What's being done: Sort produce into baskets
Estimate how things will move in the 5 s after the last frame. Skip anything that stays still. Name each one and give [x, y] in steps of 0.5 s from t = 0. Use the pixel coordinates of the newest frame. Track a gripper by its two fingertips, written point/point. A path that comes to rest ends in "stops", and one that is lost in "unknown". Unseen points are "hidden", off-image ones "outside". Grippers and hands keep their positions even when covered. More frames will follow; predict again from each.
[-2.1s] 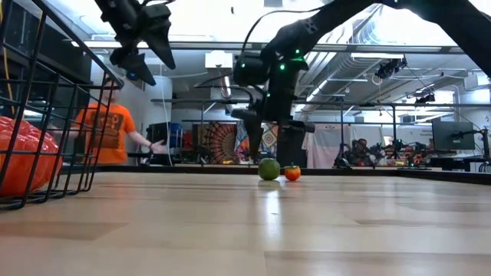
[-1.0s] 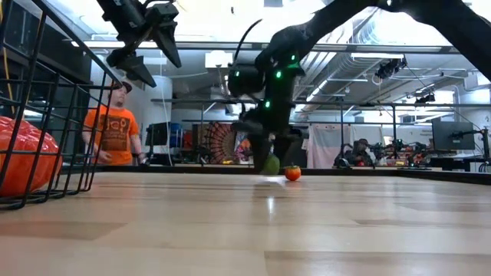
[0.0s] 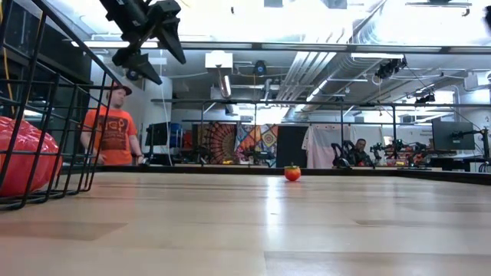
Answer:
small red tomato: [292, 173] [292, 173] [292, 173] [292, 173] [292, 173] [292, 173] [292, 173] [292, 173] [292, 173] [290, 164] [287, 152]
robot's left gripper: [162, 84]/[184, 65] [164, 83]/[186, 63] [164, 83]/[186, 62] [164, 83]/[186, 62] [164, 83]/[186, 62] [164, 83]/[186, 62] [164, 83]/[186, 62] [164, 83]/[186, 62] [164, 83]/[186, 63] [165, 93]/[189, 74] [170, 75]/[189, 46]
robot's right gripper: outside outside outside [391, 43]/[439, 77] [296, 97]/[331, 113] [290, 128]/[328, 140] [287, 136]/[325, 147] [277, 165]/[313, 173] [277, 178]/[311, 183] [286, 180]/[304, 181] [270, 140]/[279, 144]

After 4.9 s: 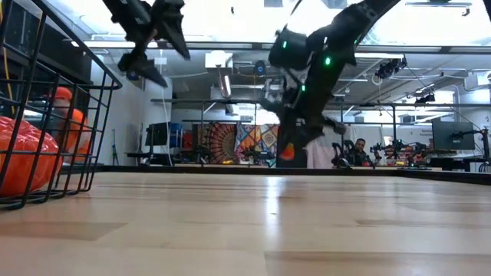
small red tomato: [287, 152] hidden hidden [82, 1] [132, 21] [244, 60] hidden hidden hidden hidden hidden
robot's left gripper: [167, 89]/[189, 64] [168, 27]/outside [173, 37]/[189, 5] [177, 30]/outside [176, 31]/outside [170, 40]/[184, 8] [168, 43]/[183, 12] [168, 42]/[183, 11] [170, 40]/[183, 6] [193, 15]/outside [187, 30]/outside
robot's right gripper: [281, 155]/[291, 157] [195, 38]/[199, 52] outside outside/[81, 5] outside/[92, 11] [246, 67]/[245, 73] [382, 75]/[373, 80] outside outside outside [393, 42]/[420, 68]

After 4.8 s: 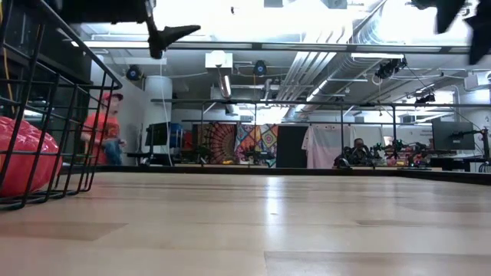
robot's left gripper: [202, 26]/outside [166, 47]/outside [142, 40]/[142, 38] [133, 36]/[133, 35] [133, 37]/[133, 36] [133, 37]/[133, 36] [133, 37]/[133, 36] [119, 23]/[119, 22] [116, 16]/[116, 14] [109, 27]/[108, 26] [118, 60]/[117, 60]
robot's right gripper: [442, 37]/[475, 64] [361, 54]/[379, 71] [357, 59]/[358, 60] [364, 67]/[365, 67] [324, 59]/[324, 59] [362, 71]/[362, 71] [374, 126]/[374, 126] [378, 84]/[378, 84] [378, 78]/[378, 78] stops

